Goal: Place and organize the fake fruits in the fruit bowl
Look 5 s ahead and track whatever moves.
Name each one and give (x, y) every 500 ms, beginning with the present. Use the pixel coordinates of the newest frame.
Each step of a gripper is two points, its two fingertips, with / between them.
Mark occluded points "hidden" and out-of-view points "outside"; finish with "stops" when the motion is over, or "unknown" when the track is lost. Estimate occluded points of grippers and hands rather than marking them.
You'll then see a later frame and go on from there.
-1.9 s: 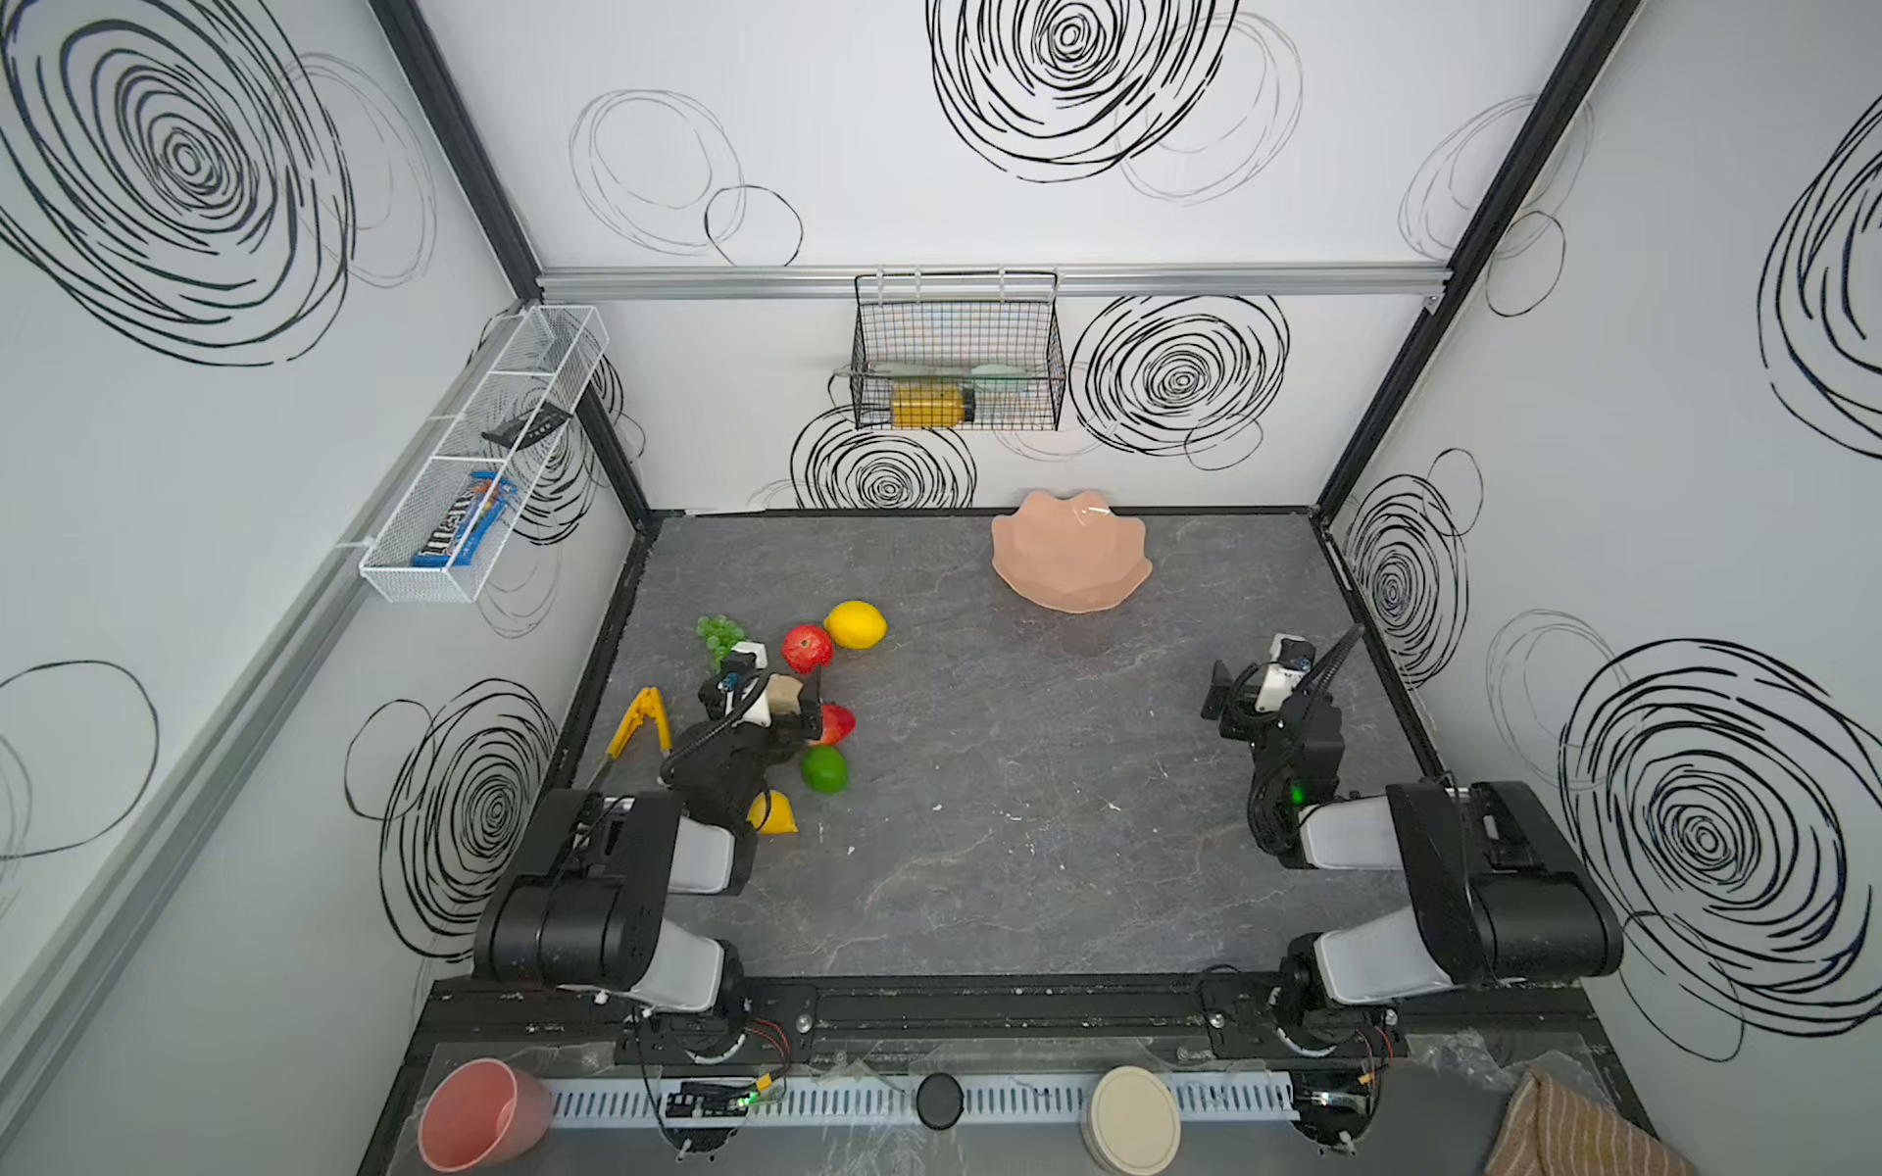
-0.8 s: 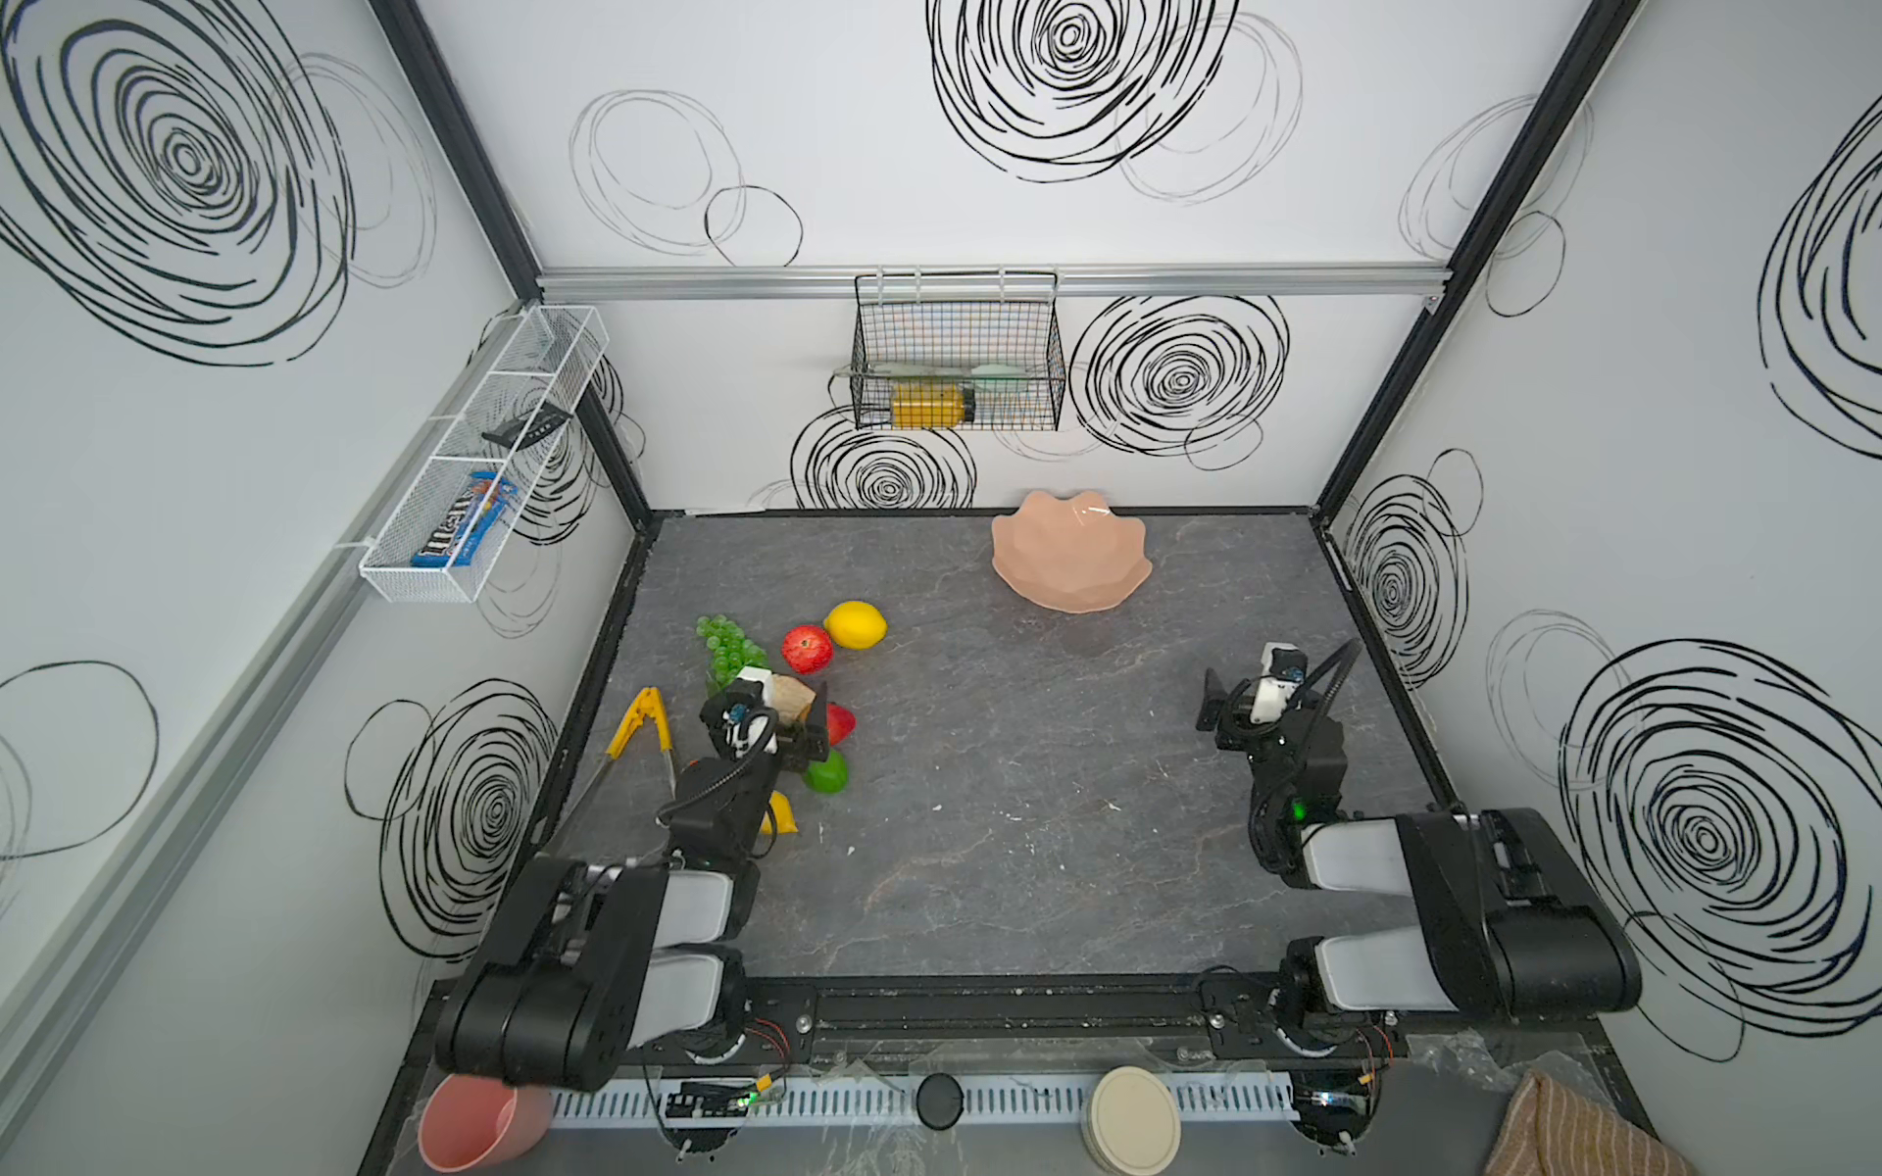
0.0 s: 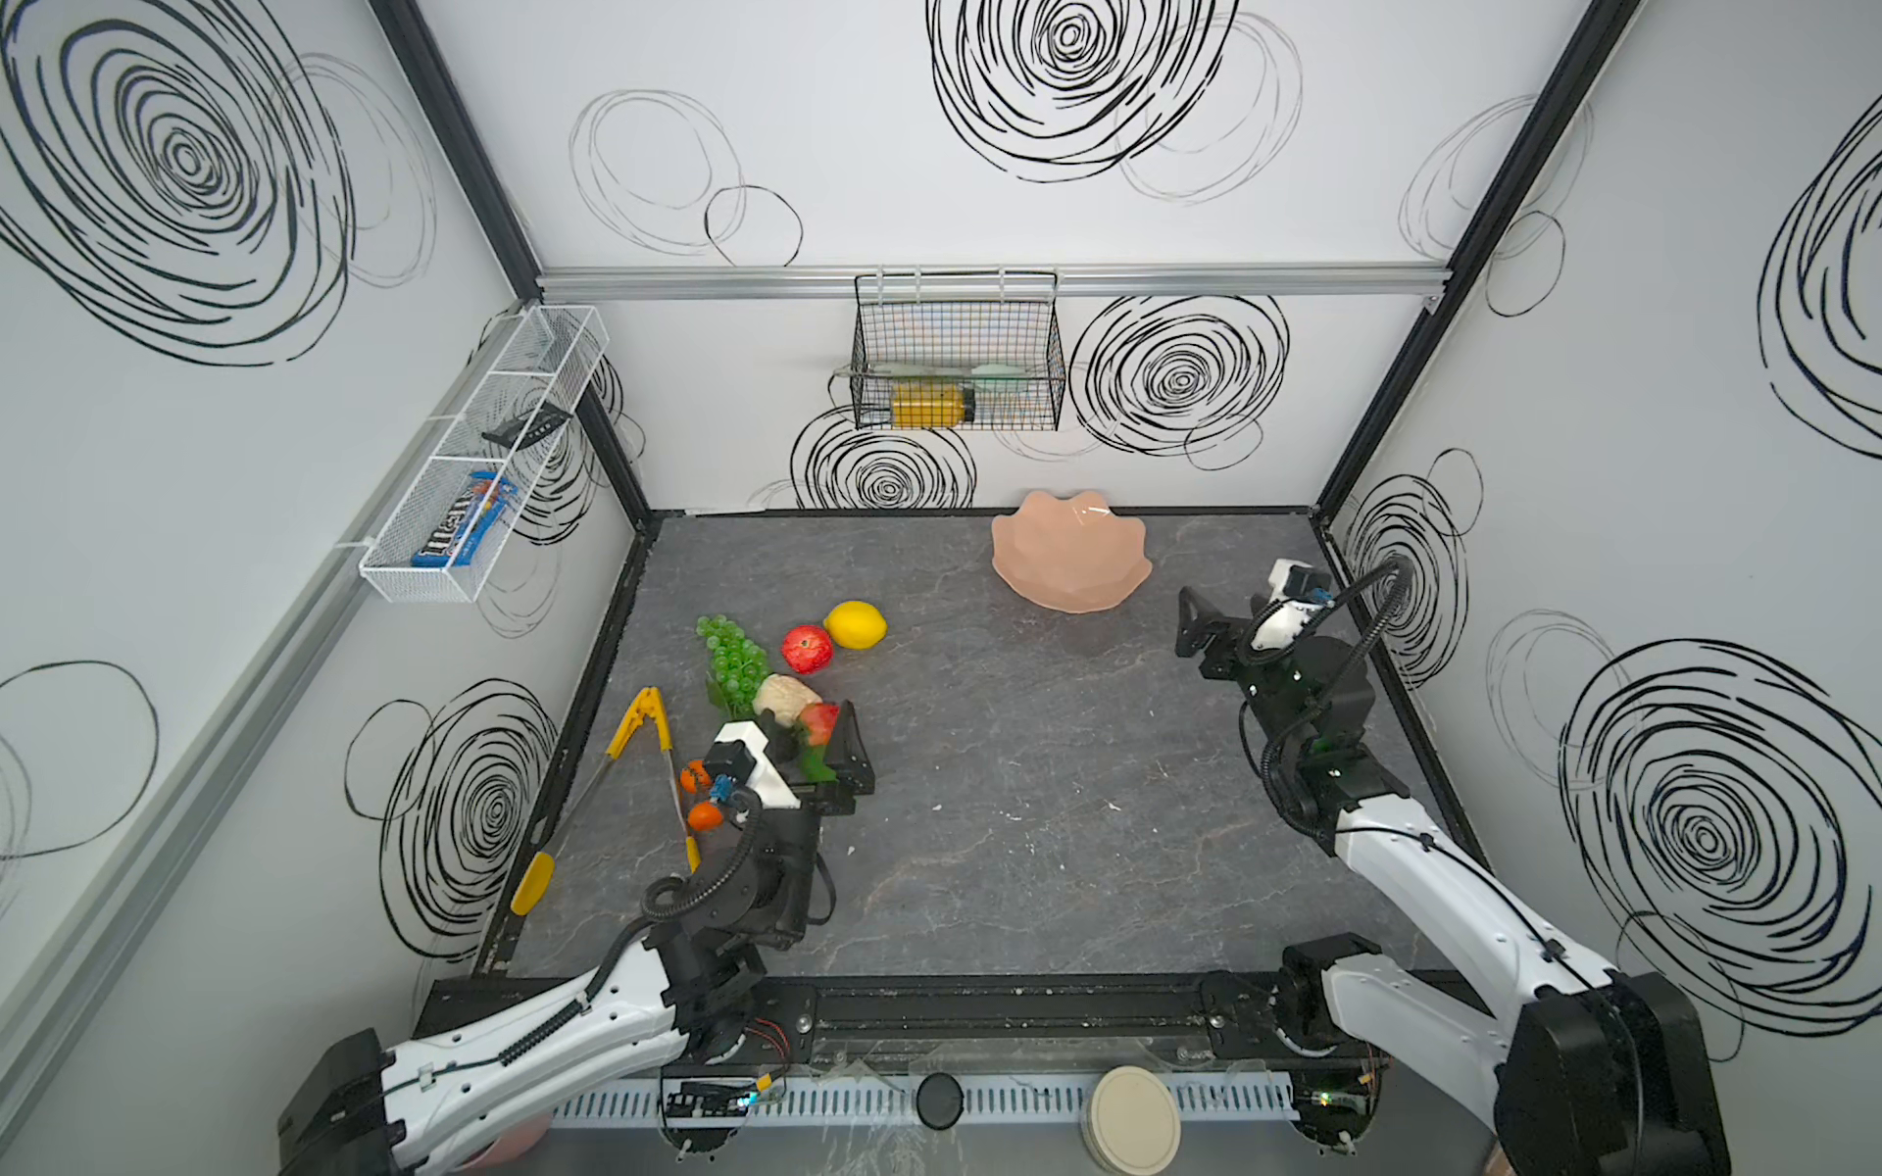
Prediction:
pink scalloped fruit bowl: (1070, 553) (1070, 553) (1070, 553) (1060, 574) (1034, 628) (1015, 698) (1009, 767) stops
left gripper: (744, 723)/(850, 700) (753, 723)/(862, 720) (756, 723)/(876, 720) (755, 721)/(878, 716) (753, 723)/(875, 713) (751, 725)/(868, 712) (747, 729)/(862, 714) (741, 725)/(847, 710) (791, 669)/(885, 663) (802, 629)/(879, 630) (785, 634)/(851, 636)
right gripper: (1185, 591)/(1247, 600) (1153, 579)/(1170, 588) (1123, 582)/(1138, 573) (1119, 600)/(1129, 593) (1101, 646)/(1112, 636) (1089, 706)/(1098, 698) (1085, 767)/(1094, 759) (1102, 740)/(1117, 744) (1126, 754)/(1160, 757) (1138, 761)/(1182, 760) (1137, 756)/(1182, 753)

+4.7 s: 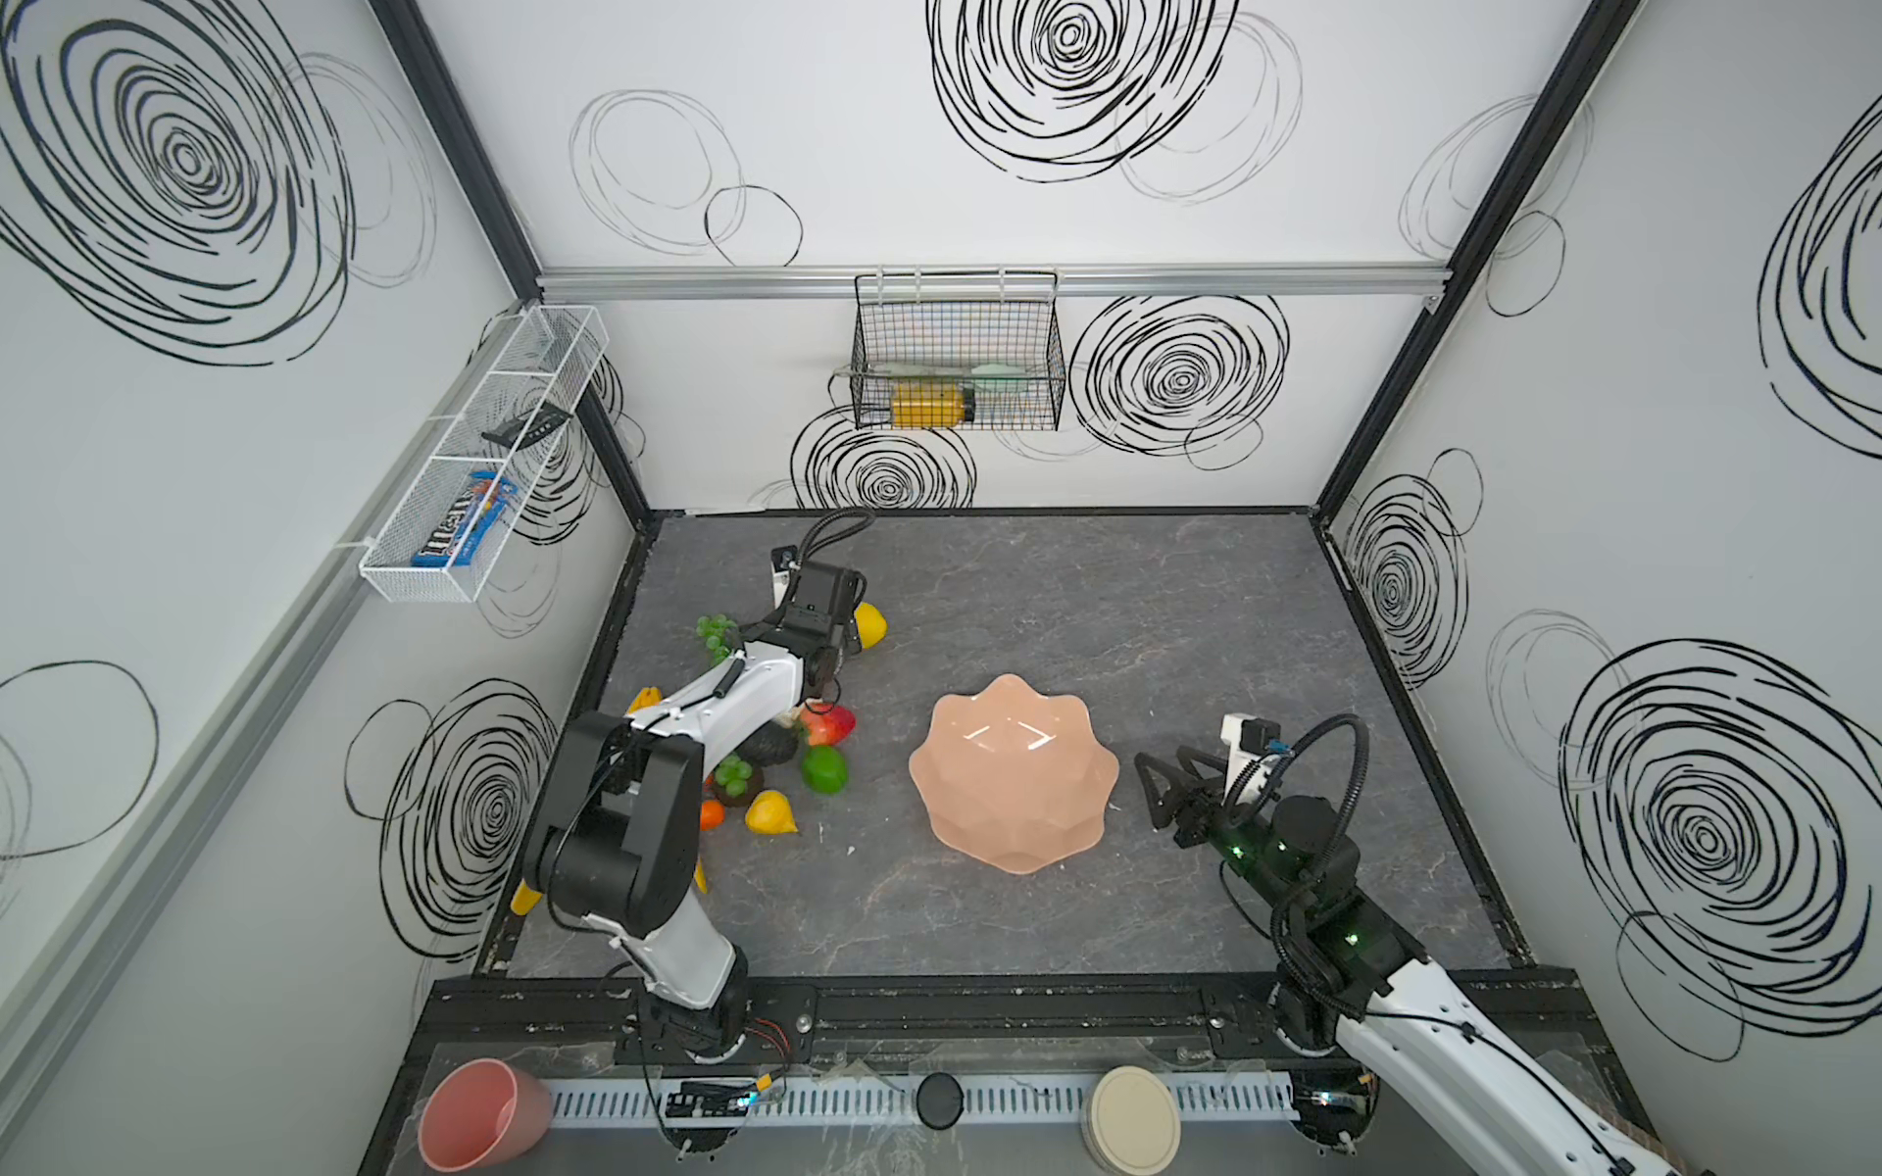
red apple: hidden hidden hidden hidden (945, 679) (1006, 730) (1032, 756) (1029, 744) (1020, 723) (997, 747) hidden
left gripper: (785, 626)/(856, 629) (785, 639)/(848, 640) (784, 641)/(844, 641) (807, 630)/(860, 627) (925, 685)/(956, 683) (992, 727)/(1016, 742) (1029, 738)/(1044, 773) (1017, 732)/(1032, 776) (791, 703)/(865, 691) stops
right gripper: (1138, 756)/(1182, 753) (1136, 756)/(1182, 753) (1134, 757)/(1181, 753) (1129, 759)/(1175, 753) (1093, 746)/(1134, 739) (1060, 752)/(1089, 732) (1038, 776)/(1053, 738) (1032, 764)/(1047, 732) (1015, 735)/(1044, 711) (987, 760)/(1013, 737) (979, 776)/(1012, 753)

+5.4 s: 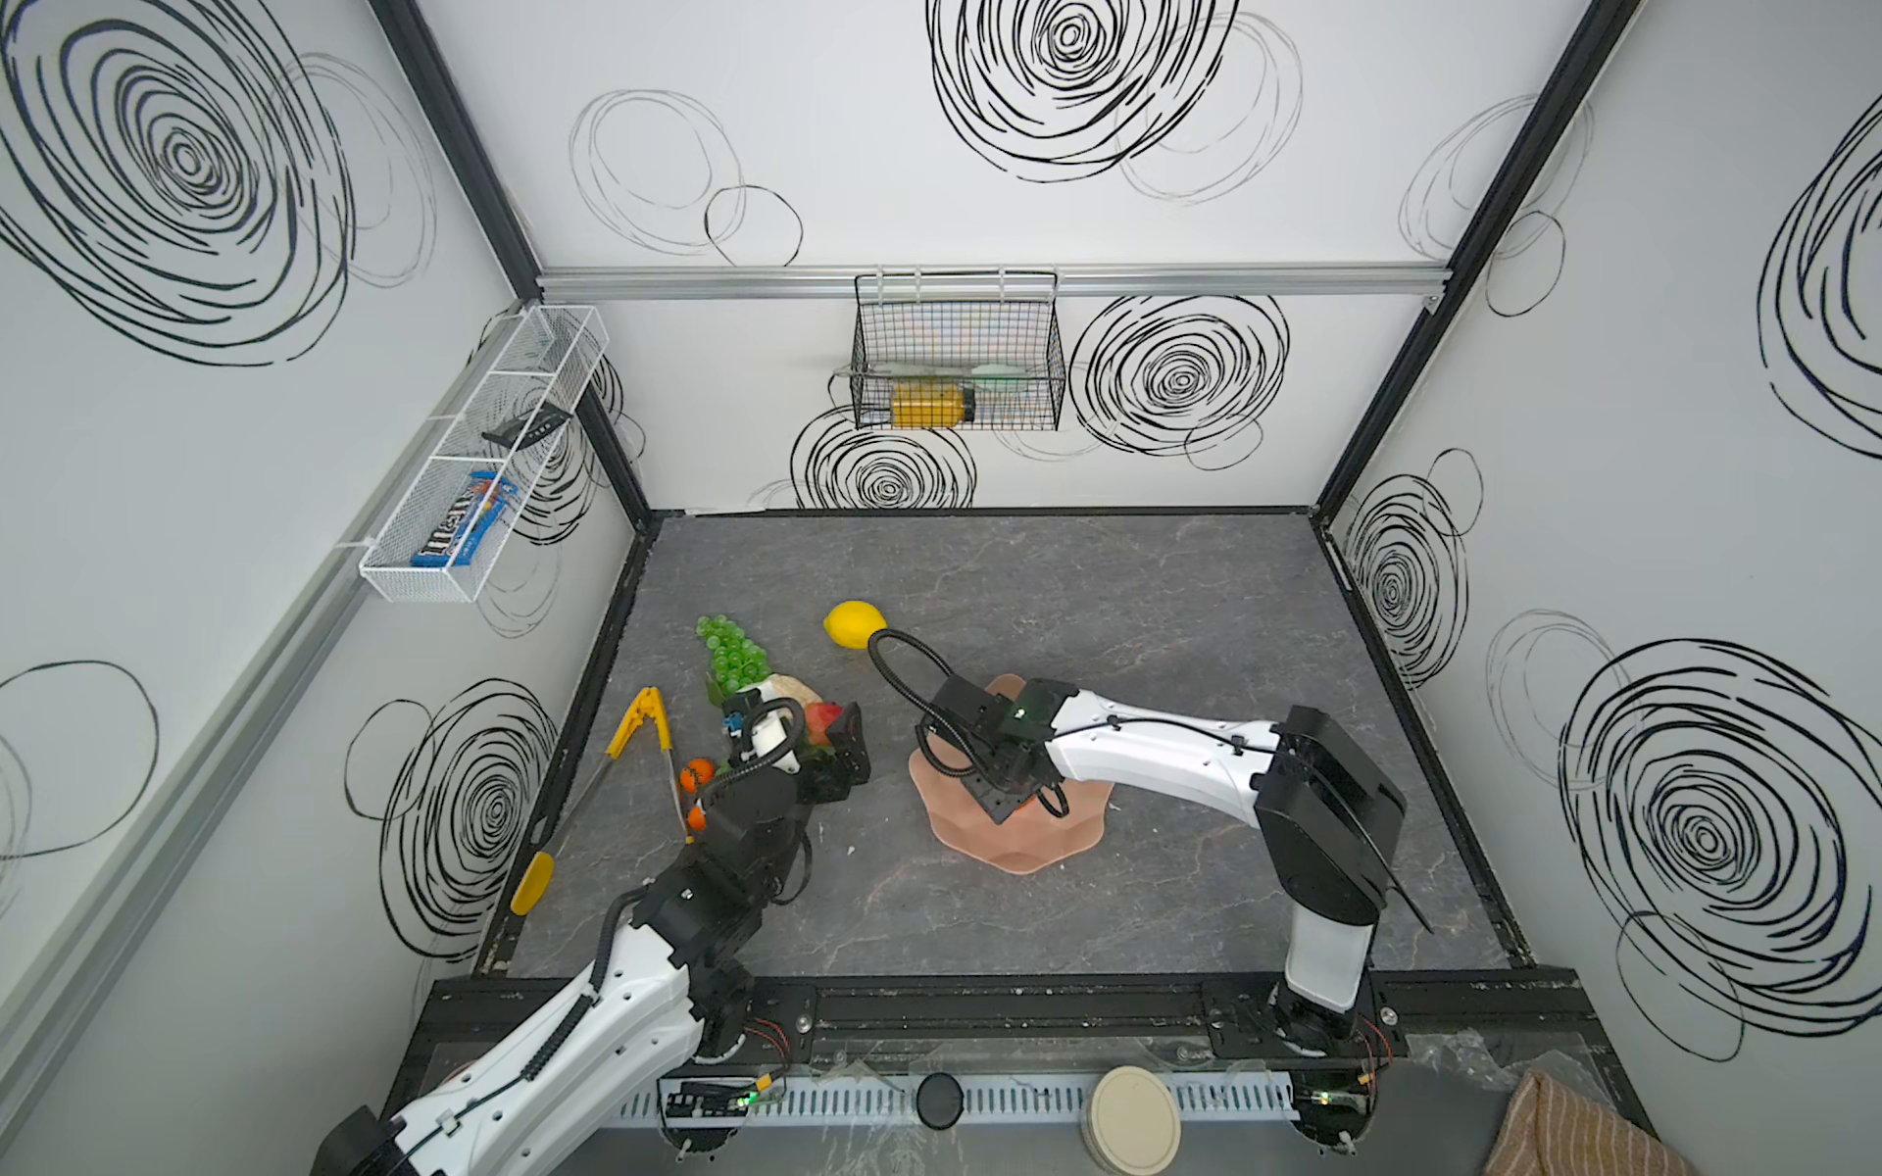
yellow lemon: (856, 623) (856, 623) (856, 623) (856, 623) (856, 623) hidden hidden (859, 623) (896, 636) (968, 697) (991, 744)
left gripper: (782, 711)/(856, 703) (782, 711)/(859, 703) (788, 714)/(862, 706) (797, 682)/(868, 684) (808, 650)/(875, 662) (835, 612)/(903, 623) (832, 617)/(897, 623) (835, 620)/(888, 623) (875, 614)/(913, 623) (944, 667)/(982, 673) (959, 709)/(1003, 714)
right gripper: (976, 788)/(1015, 764) (970, 791)/(1017, 761) (982, 761)/(1026, 735) (1023, 778)/(1070, 756) (1062, 794)/(1112, 776) (1062, 797)/(1112, 776) (1059, 797)/(1109, 776) (1056, 800)/(1106, 776) (1041, 772)/(1093, 755) (997, 773)/(1047, 756) (976, 779)/(1026, 753)

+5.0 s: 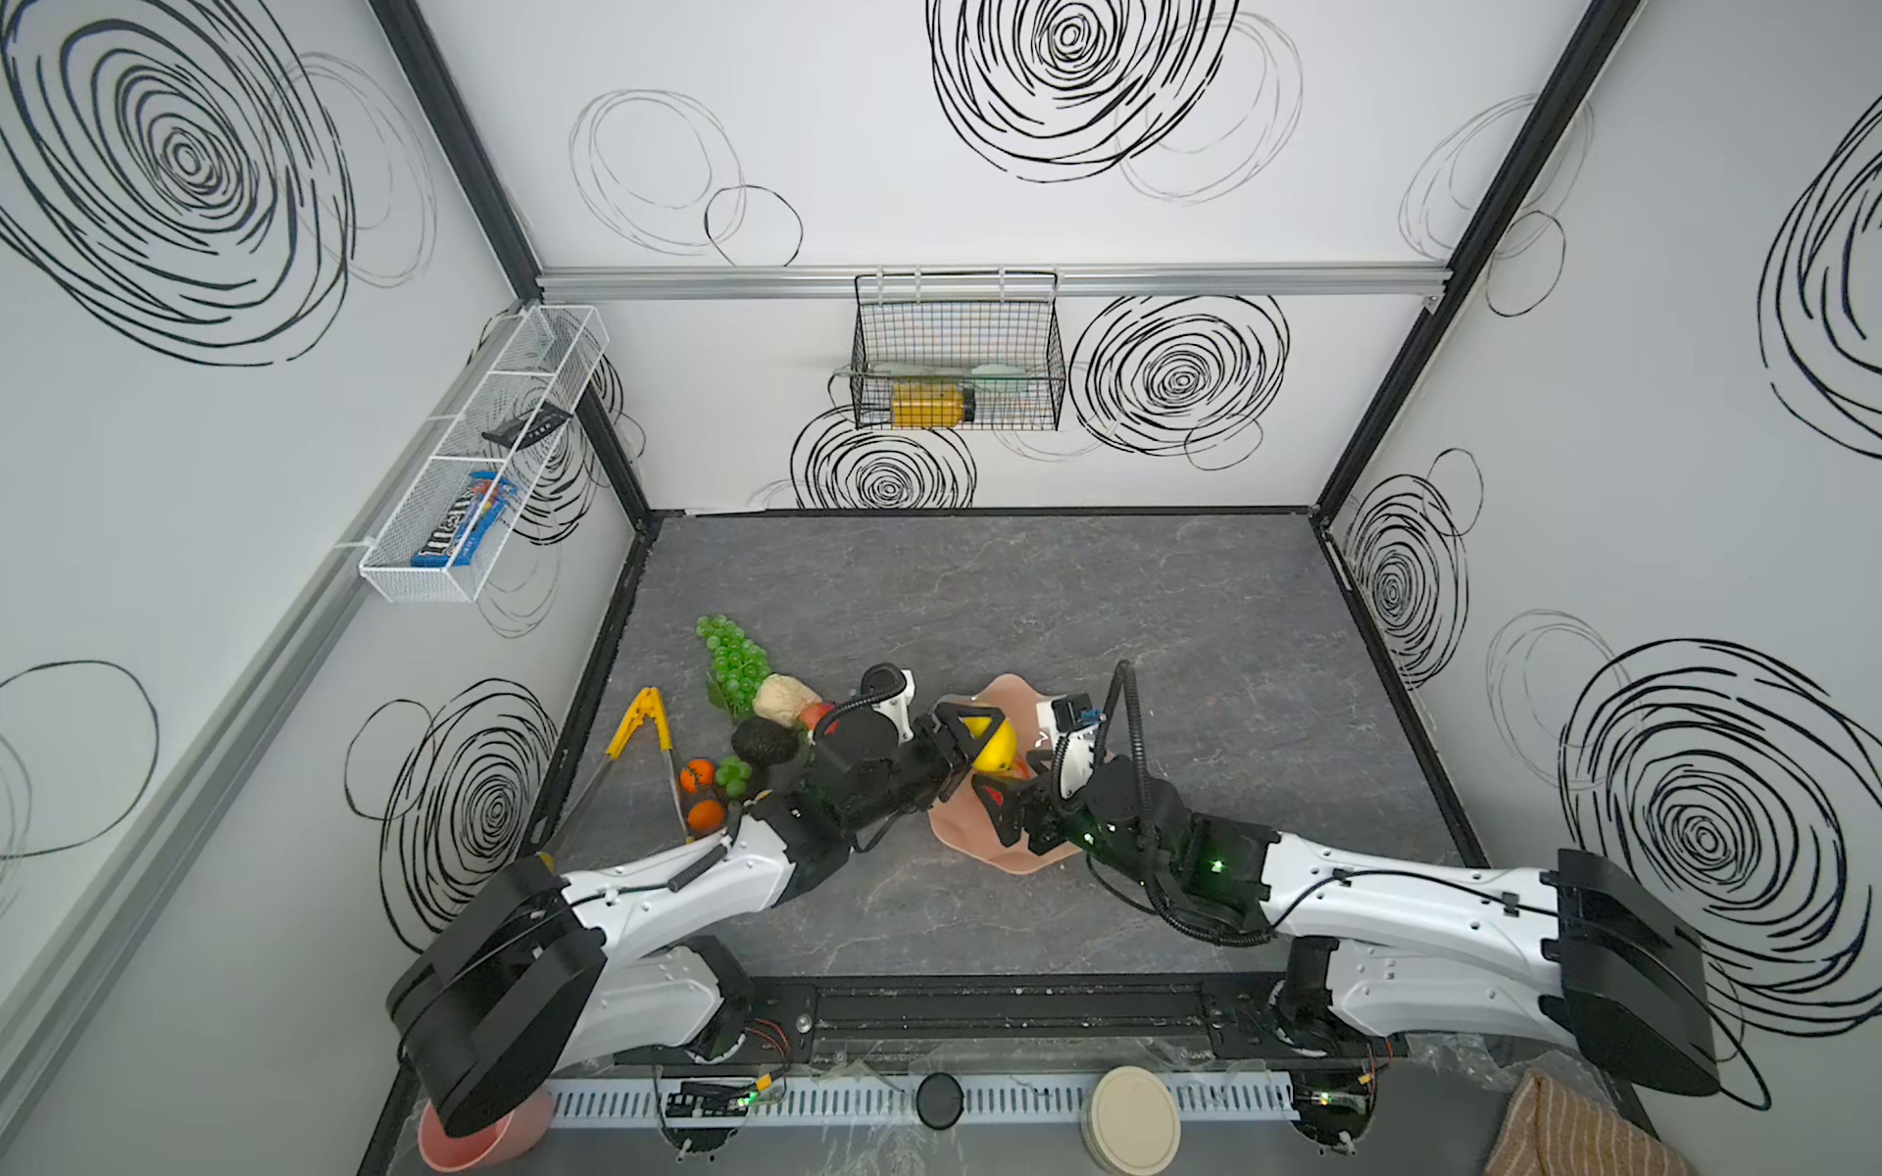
yellow lemon: (991, 744) (997, 764) (998, 760) (1021, 757) (1052, 758) (1051, 763) (1049, 769) (1045, 774) stops
left gripper: (959, 709)/(1003, 714) (959, 729)/(1009, 735) (957, 725)/(1011, 731) (916, 708)/(969, 707) (845, 691)/(891, 680) (816, 707)/(868, 698) (794, 720)/(850, 711) (794, 720)/(850, 711) (794, 720)/(850, 711) (789, 715)/(848, 707) (768, 689)/(840, 686)
right gripper: (976, 779)/(1026, 753) (976, 785)/(1026, 756) (980, 780)/(1025, 754) (1006, 776)/(1046, 754) (1038, 778)/(1078, 757) (1036, 782)/(1075, 759) (1035, 783)/(1074, 761) (1034, 776)/(1077, 761) (1033, 768)/(1080, 761) (1043, 763)/(1094, 762) (1090, 773)/(1143, 766)

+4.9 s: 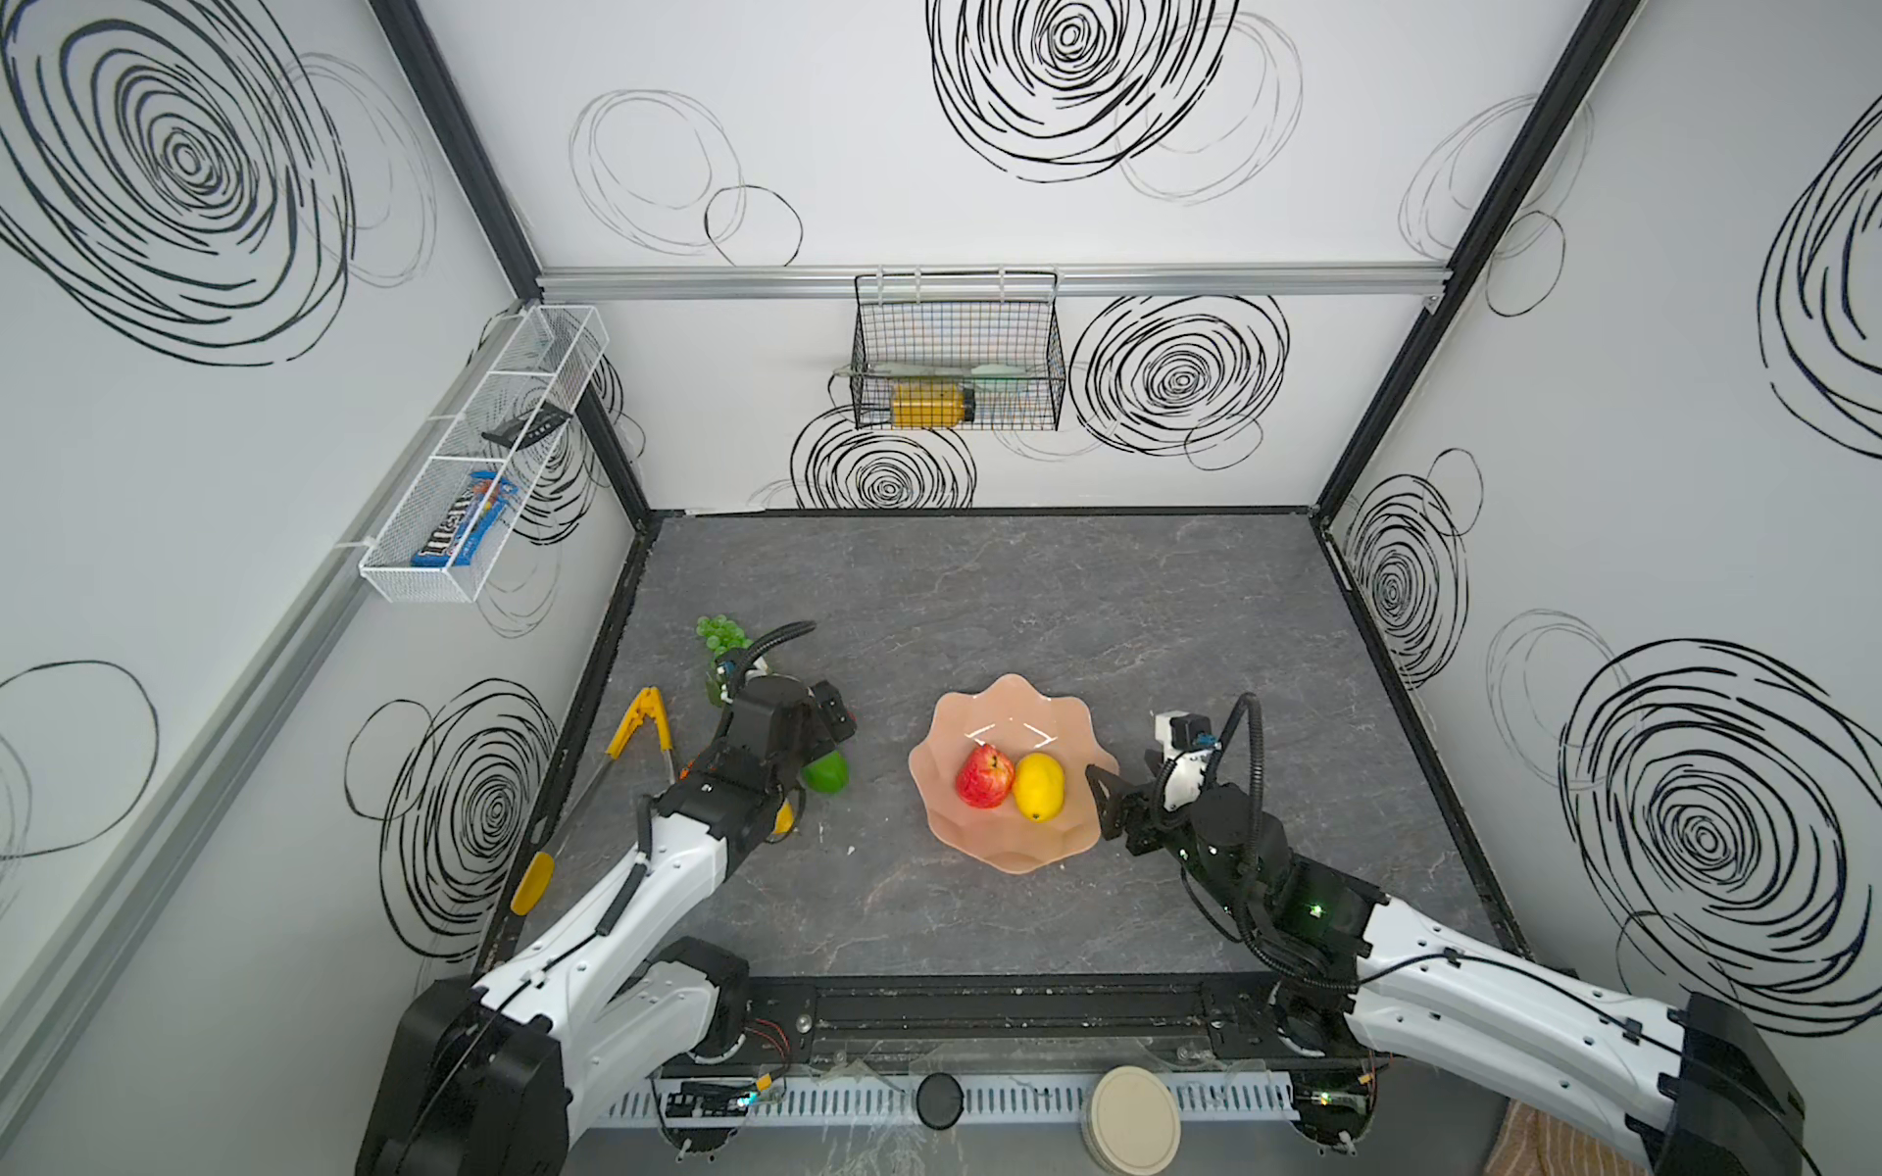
beige pear: hidden hidden (785, 700) (828, 684) (836, 683) (840, 685) (846, 685) (847, 687) (871, 689) (935, 711) (999, 734)
left gripper: (770, 694)/(841, 691) (756, 667)/(838, 667) (753, 679)/(823, 673) (799, 661)/(867, 650) (799, 664)/(865, 653) (807, 679)/(867, 667) (813, 684)/(870, 668) (817, 690)/(870, 670) (837, 692)/(883, 669) (897, 703)/(939, 685) (956, 715)/(995, 700)
right gripper: (1088, 770)/(1141, 764) (1097, 785)/(1153, 773) (1097, 782)/(1153, 770) (1097, 782)/(1153, 770) (1096, 782)/(1152, 771) (1094, 785)/(1150, 773) (1094, 787)/(1150, 773) (1094, 788)/(1150, 773) (1082, 785)/(1136, 768) (1044, 776)/(1096, 753) (1007, 766)/(1055, 738)

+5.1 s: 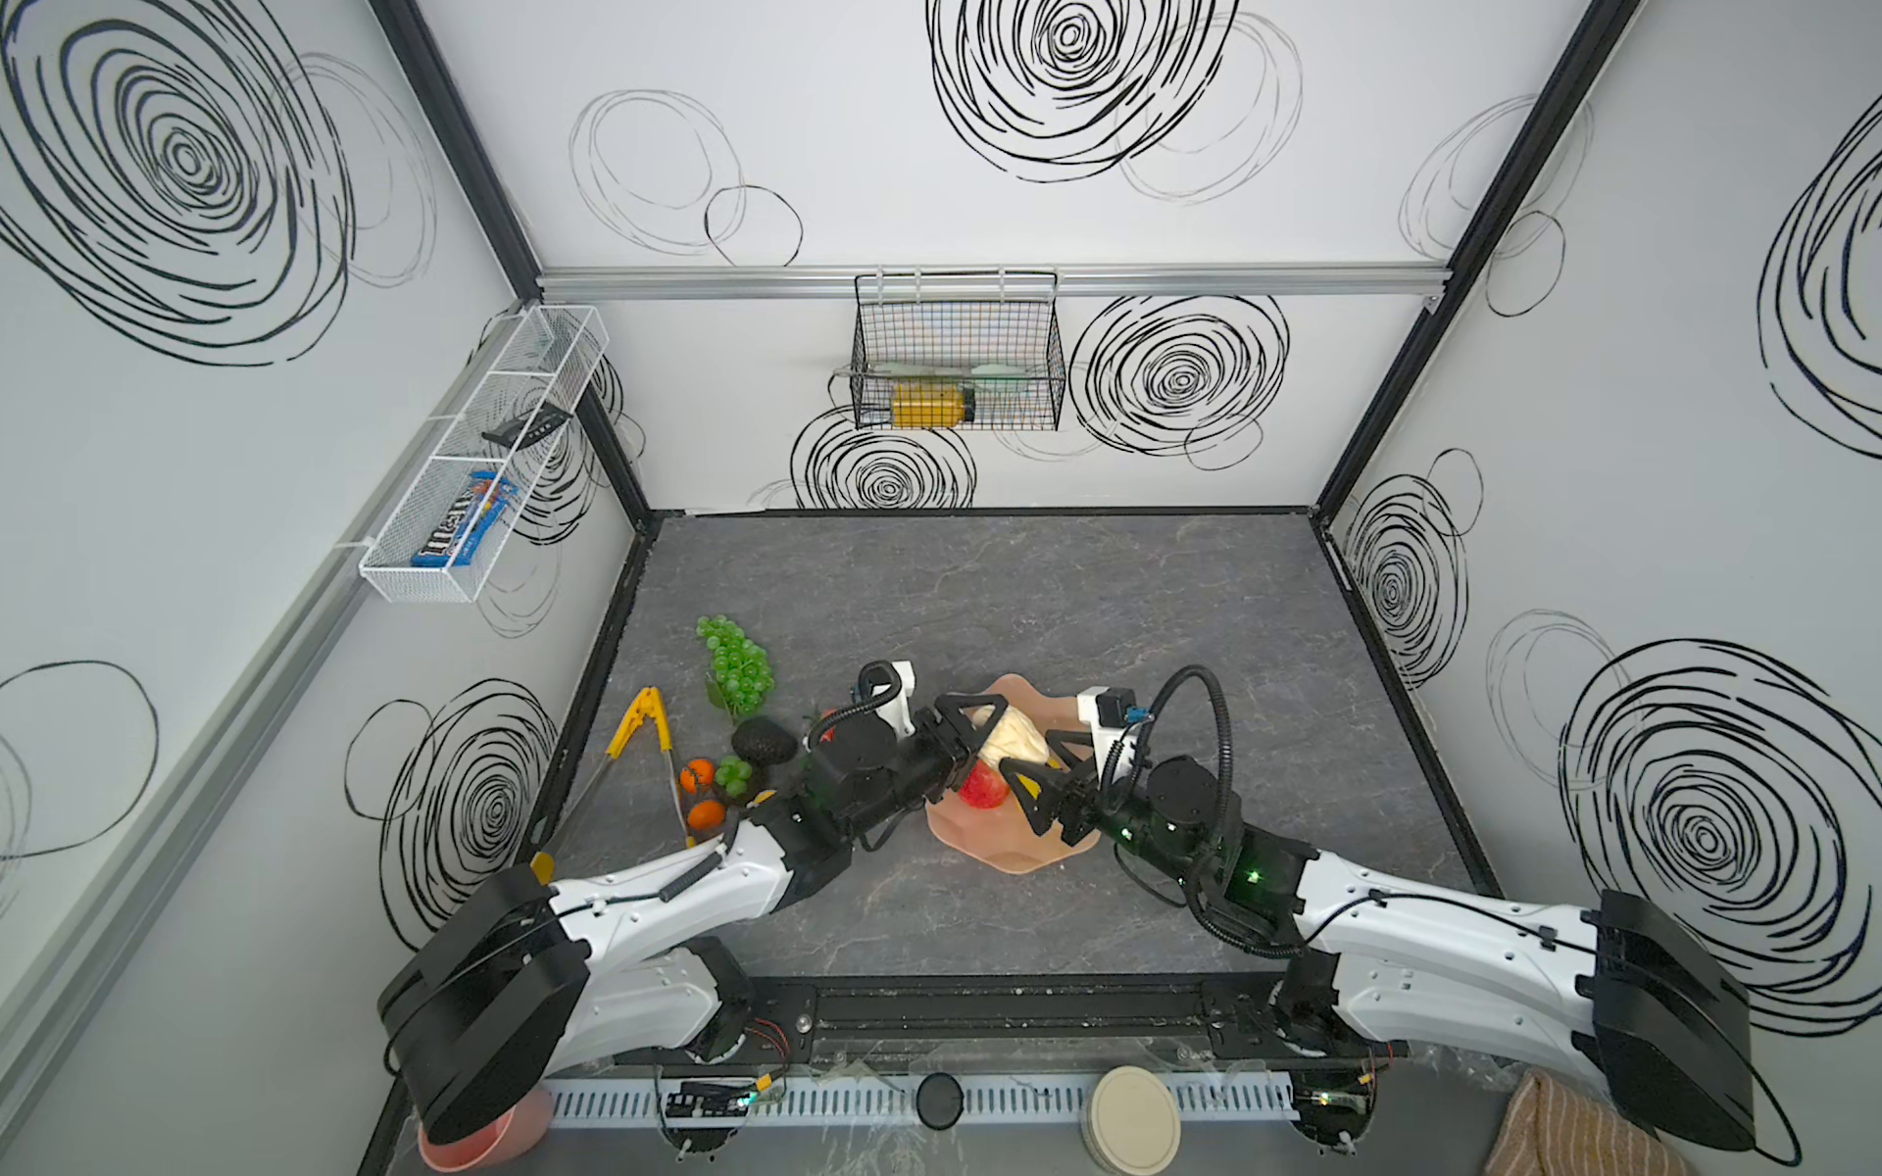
beige pear: (1012, 738) (1012, 740) (1029, 729) (1055, 714) (1024, 704) (1015, 711) (1011, 721) stops
left gripper: (968, 717)/(1006, 703) (965, 713)/(1008, 703) (921, 687)/(967, 678) (819, 701)/(872, 680) (775, 720)/(840, 709) (767, 720)/(834, 709) (764, 720)/(832, 709) (764, 720)/(832, 709) (768, 722)/(837, 710) (779, 726)/(852, 714) (760, 713)/(833, 708)
right gripper: (1000, 764)/(1047, 735) (998, 764)/(1045, 739) (1021, 752)/(1064, 731) (1045, 732)/(1083, 710) (1012, 721)/(1048, 696) (999, 727)/(1037, 705) (992, 732)/(1032, 711) (986, 735)/(1033, 714) (999, 738)/(1052, 717) (1049, 763)/(1102, 742) (1055, 814)/(1106, 789)

